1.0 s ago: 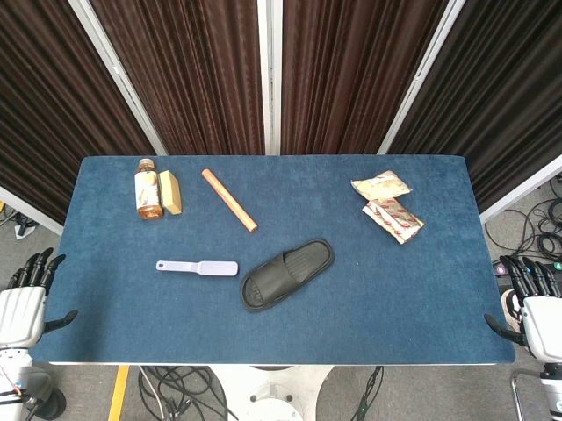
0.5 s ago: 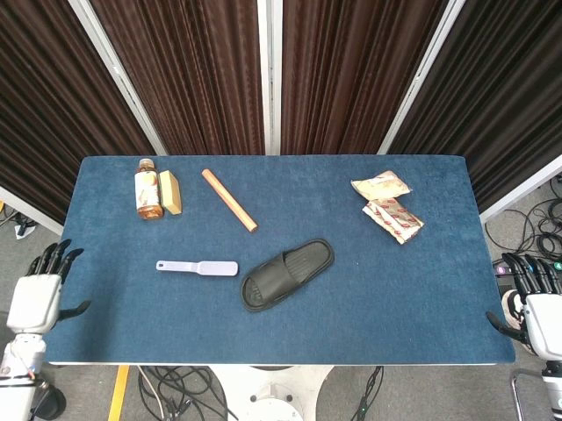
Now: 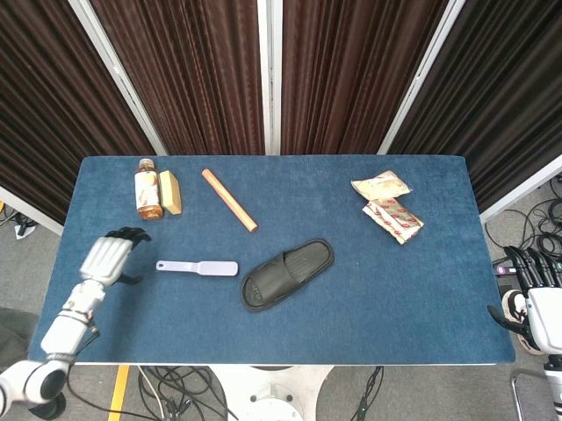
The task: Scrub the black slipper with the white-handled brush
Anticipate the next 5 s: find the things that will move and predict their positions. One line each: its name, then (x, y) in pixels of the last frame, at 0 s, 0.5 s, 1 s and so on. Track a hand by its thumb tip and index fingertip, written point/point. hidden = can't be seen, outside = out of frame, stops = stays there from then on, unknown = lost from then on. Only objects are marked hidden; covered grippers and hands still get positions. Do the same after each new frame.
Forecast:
lavender-white handled brush: (198, 268) (198, 268) (198, 268) (198, 269) (198, 266) (202, 255) (205, 259) (223, 276) (240, 282) (252, 282) (236, 269)
left robot hand: (142, 278)/(150, 239) (169, 277)/(173, 253) (179, 282)/(182, 260) (185, 287)/(188, 264) (187, 280)/(188, 262) (189, 268)/(191, 251) (193, 270)/(198, 252) (207, 282)/(216, 266) (221, 286)/(233, 272) (234, 283)/(245, 272) (218, 264)/(227, 250)
right robot hand: (488, 306)/(505, 247) (493, 310)/(510, 251) (494, 311)/(513, 253) (496, 312)/(515, 254) (496, 312)/(515, 254) (490, 312)/(506, 254) (426, 302)/(418, 247) (342, 284)/(310, 239) (323, 280)/(289, 241) (321, 278)/(292, 246) (321, 278)/(292, 246)

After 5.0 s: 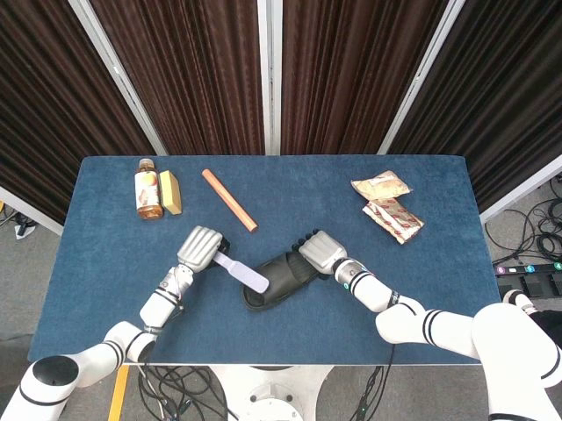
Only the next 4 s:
lavender-white handled brush: (236, 269) (247, 286) (244, 270) (239, 256) (247, 274) (230, 254) (210, 251) (196, 258) (203, 259)
left robot hand: (218, 264)/(227, 250) (229, 279)/(239, 264) (226, 265)/(235, 250) (220, 253)/(227, 239) (228, 270)/(236, 254) (212, 250)/(218, 235) (192, 253)/(198, 238) (179, 261)/(180, 238) (187, 261)/(179, 222)
right robot hand: (321, 278)/(292, 246) (320, 279)/(292, 247) (319, 280)/(291, 250) (319, 282)/(290, 251) (319, 283)/(290, 253) (319, 284)/(290, 254) (325, 276)/(294, 240) (348, 260)/(320, 212) (385, 254)/(366, 199)

